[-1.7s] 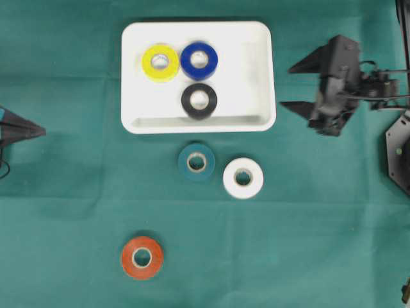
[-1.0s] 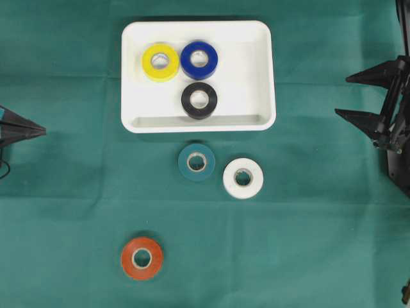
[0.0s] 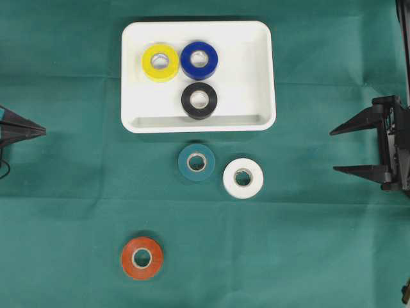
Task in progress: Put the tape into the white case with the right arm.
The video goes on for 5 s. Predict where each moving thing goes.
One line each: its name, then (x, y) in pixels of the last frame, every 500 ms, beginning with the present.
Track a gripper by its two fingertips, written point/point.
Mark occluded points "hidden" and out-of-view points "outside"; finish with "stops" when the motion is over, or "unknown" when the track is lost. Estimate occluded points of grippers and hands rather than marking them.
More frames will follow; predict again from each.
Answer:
white tape roll: (243, 178) (243, 178) (243, 178) (243, 178) (243, 178) (243, 178) (243, 178) (242, 177) (241, 174) (243, 162) (245, 131)
robot's right gripper: (339, 164)/(337, 138) (338, 175)/(335, 149) (330, 177)/(326, 151) (297, 192)/(292, 166) (260, 203)/(255, 177) (255, 204)/(251, 179) (251, 205)/(246, 181) (248, 195)/(247, 190) (248, 194)/(247, 189) (252, 184)/(252, 179) (245, 148)/(246, 143)

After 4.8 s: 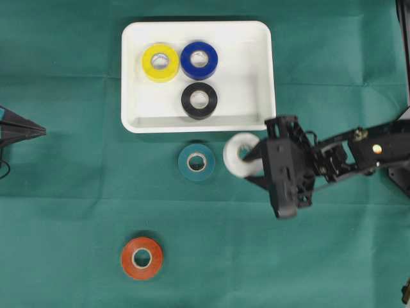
white tape roll: (245, 155) (245, 102) (248, 66) (242, 71) (235, 76) stops
robot's right gripper: (250, 172)/(250, 167) (245, 116)/(246, 111) (246, 82)/(248, 78) (242, 86)/(248, 70) (245, 93)/(257, 63) (282, 103)/(294, 72) (322, 109)/(334, 80) (340, 106)/(353, 76) (334, 137)/(339, 104) (338, 168)/(335, 136) (326, 176)/(322, 144)

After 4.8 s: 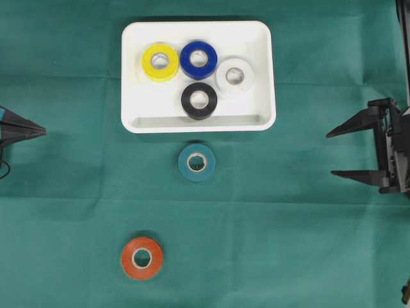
red tape roll: (142, 258) (142, 258) (142, 258) (142, 258) (142, 258) (142, 258) (142, 257) (142, 255) (141, 253) (139, 244) (139, 226)
robot's right gripper: (336, 171)/(333, 139) (297, 192)/(291, 159) (225, 206)/(220, 172) (168, 224)/(163, 190) (142, 242)/(138, 208) (141, 244)/(137, 211) (141, 253)/(138, 221) (140, 245)/(139, 219) (141, 237)/(141, 233) (141, 229)/(141, 224) (141, 220)/(141, 216)

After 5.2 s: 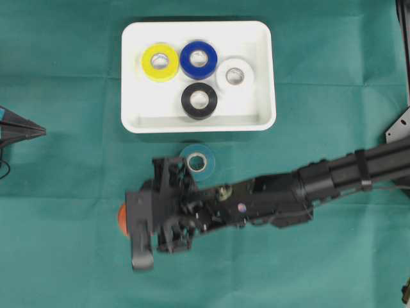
red tape roll: (140, 218) (144, 133) (154, 95) (154, 98) stops
robot's right gripper: (143, 203)/(143, 199) (151, 119)/(152, 115) (160, 84)/(162, 80) (160, 84)/(162, 80) (163, 95)/(173, 70) (222, 102)/(232, 77) (286, 113)/(295, 88) (338, 124)/(345, 100) (335, 147)/(337, 122) (337, 159)/(336, 134) (309, 169)/(307, 143)

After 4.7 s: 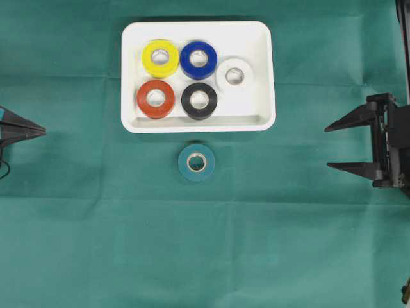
teal tape roll: (197, 162) (197, 162) (197, 162) (197, 162) (197, 162) (197, 162) (197, 162) (192, 158) (189, 149) (188, 124) (199, 97)
robot's right gripper: (332, 160)/(331, 134) (288, 172)/(286, 146) (227, 180)/(225, 154) (193, 189)/(191, 163) (198, 185)/(196, 160) (202, 188)/(201, 164) (200, 178)/(200, 173) (197, 178)/(196, 173) (195, 169)/(195, 164) (190, 137)/(190, 132) (195, 110)/(196, 106)

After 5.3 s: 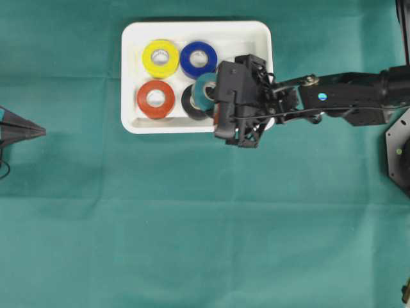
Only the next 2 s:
teal tape roll: (211, 92) (230, 98) (235, 104) stops
robot's right gripper: (214, 108)/(215, 103) (233, 113)/(234, 108) (232, 124)/(238, 98) (238, 126)/(246, 92) (275, 125)/(284, 90)

